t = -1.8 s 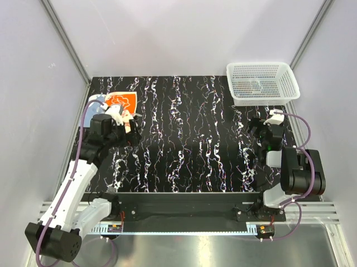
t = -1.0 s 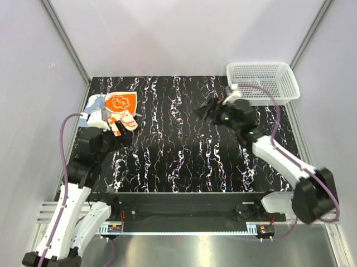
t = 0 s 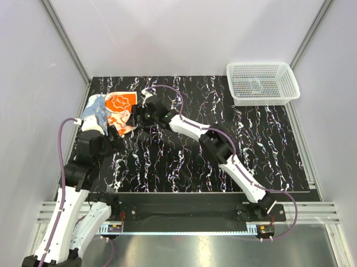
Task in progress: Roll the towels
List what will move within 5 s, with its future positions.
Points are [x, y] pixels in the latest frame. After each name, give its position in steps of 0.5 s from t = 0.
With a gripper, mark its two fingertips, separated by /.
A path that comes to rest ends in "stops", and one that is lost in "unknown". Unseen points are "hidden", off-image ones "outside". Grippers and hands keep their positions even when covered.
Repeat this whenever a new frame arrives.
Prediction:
orange patterned towel: [121, 111] [132, 115] [154, 130] [162, 136] [162, 136] [162, 136] [162, 136] [162, 136] [149, 123] [139, 102] [150, 114]
light blue towel: [97, 112] [107, 116] [116, 120] stops
robot's left gripper: [101, 145]/[121, 139] [102, 145]/[122, 139] [104, 146]/[124, 140] [118, 135]/[135, 129] [126, 123]/[140, 117] [132, 123]/[144, 118] [133, 122]/[140, 119] [136, 116]/[136, 116] [128, 80]/[128, 80] [118, 43]/[118, 43] [127, 57]/[127, 57]
robot's right gripper: [128, 125]/[139, 123] [137, 127]/[137, 127] [162, 138]/[179, 138] [181, 150]/[199, 148] [182, 130]/[199, 131] [183, 132]/[199, 134] [184, 135]/[200, 137] [185, 136]/[200, 138] [176, 140]/[191, 139] [174, 137]/[189, 136] [180, 134]/[197, 132]

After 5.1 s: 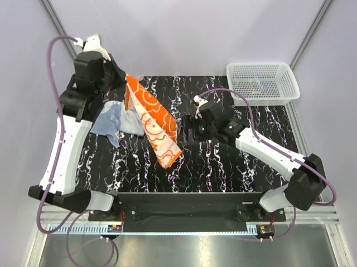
orange patterned towel: [156, 121] [151, 136] [151, 136] [150, 136] [150, 136] [156, 131] [179, 103] [193, 133] [194, 152] [194, 147] [194, 146]
robot's left gripper: [123, 72]/[123, 72] [121, 103]/[121, 103] [120, 102]/[120, 102] [120, 102]/[120, 102] [120, 103]/[120, 103] [121, 98]/[121, 98] [130, 82]/[130, 82] [127, 113]/[127, 113] [145, 130]/[145, 130] [145, 121]/[151, 119] [132, 127]/[146, 121]
robot's right gripper: [178, 139]/[194, 137] [173, 154]/[186, 152] [175, 150]/[184, 150] [177, 149]/[182, 149] [179, 150]/[179, 150] [193, 132]/[193, 132] [228, 94]/[228, 94] [261, 116]/[261, 116] [239, 129]/[239, 129] [236, 119]/[236, 119] [236, 115]/[254, 119]

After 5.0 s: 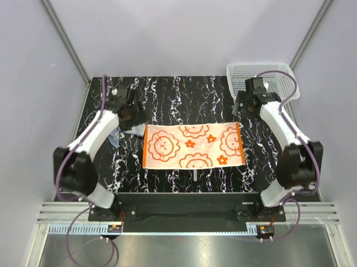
robot's left gripper: [132, 129]/[146, 123] [140, 169]/[151, 163] [142, 168]/[151, 163] [144, 166]/[147, 164] [145, 164]/[145, 164] [144, 162]/[144, 162] [142, 160]/[142, 160] [142, 159]/[143, 159] [142, 159]/[143, 159] [140, 158]/[140, 158] [138, 150]/[139, 150]
robot's right gripper: [237, 114]/[255, 119] [237, 131]/[254, 138] [236, 131]/[254, 138] [237, 131]/[254, 138] [243, 141]/[258, 150] [240, 156]/[250, 164] [241, 161]/[245, 164] [240, 162]/[245, 166] [242, 164]/[242, 164] [245, 159]/[245, 159] [243, 152]/[243, 152]

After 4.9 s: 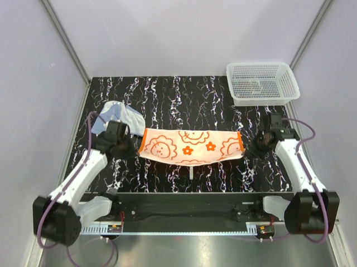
orange patterned towel: [192, 146] [192, 143] [192, 140] [192, 138] [192, 138] [192, 137] [192, 137] [194, 137] [206, 140] [214, 141] [206, 139]
robot's left gripper: [138, 154]/[138, 154] [143, 131]/[143, 131] [142, 127]/[143, 127] [144, 125]/[145, 125] [136, 131]/[149, 125] [124, 121]/[141, 114] [117, 137]/[135, 133] [118, 136]/[136, 132] [121, 138]/[140, 134] [124, 138]/[143, 135] [124, 137]/[143, 134]
robot's right gripper: [244, 155]/[244, 155] [241, 135]/[241, 135] [238, 131]/[238, 131] [242, 130]/[242, 130] [234, 122]/[247, 132] [241, 127]/[254, 138] [238, 140]/[247, 149] [240, 145]/[243, 148] [259, 149]/[260, 149] [260, 131]/[260, 131] [219, 124]/[219, 124]

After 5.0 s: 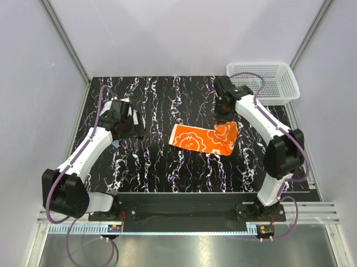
orange patterned towel: [205, 139] [198, 138] [196, 139] [194, 139] [194, 139] [194, 139] [194, 140] [195, 141] [196, 141] [194, 139] [192, 139]
robot's left gripper: [124, 137]/[143, 133] [124, 137]/[143, 133] [124, 137]/[143, 133] [124, 137]/[143, 134] [127, 137]/[144, 135] [155, 121]/[168, 122] [173, 123]/[186, 124] [180, 135]/[190, 137] [186, 139]/[186, 139] [179, 130]/[179, 130] [163, 126]/[179, 128]
robot's right gripper: [216, 124]/[216, 124] [191, 124]/[191, 124] [182, 133]/[182, 133] [169, 137]/[182, 137] [187, 121]/[206, 123] [216, 145]/[229, 151] [214, 148]/[219, 150] [218, 151]/[219, 152] [218, 151]/[220, 152] [218, 151]/[221, 153] [216, 148]/[226, 153]

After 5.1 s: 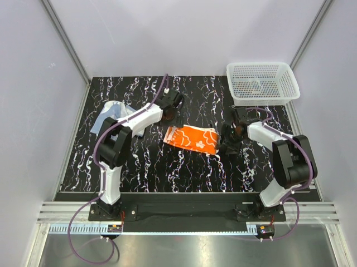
orange patterned towel: [191, 139] [191, 139] [192, 139] [193, 139] [197, 141] [197, 142] [197, 142] [197, 142] [195, 142] [184, 142] [181, 142]
robot's left gripper: [162, 125]/[179, 127] [159, 133]/[171, 134] [158, 144]/[170, 144] [156, 145]/[168, 144] [146, 154]/[158, 152] [167, 137]/[181, 139] [210, 139]/[222, 143] [220, 149]/[230, 154] [219, 154]/[223, 155] [205, 157]/[205, 157] [202, 160]/[202, 160]
robot's right gripper: [216, 148]/[226, 152] [211, 141]/[212, 141] [209, 151]/[209, 151] [211, 151]/[211, 151] [216, 151]/[218, 152] [223, 134]/[237, 141] [252, 128]/[266, 142] [254, 135]/[267, 148] [250, 135]/[262, 147] [235, 138]/[247, 150] [216, 146]/[224, 156]

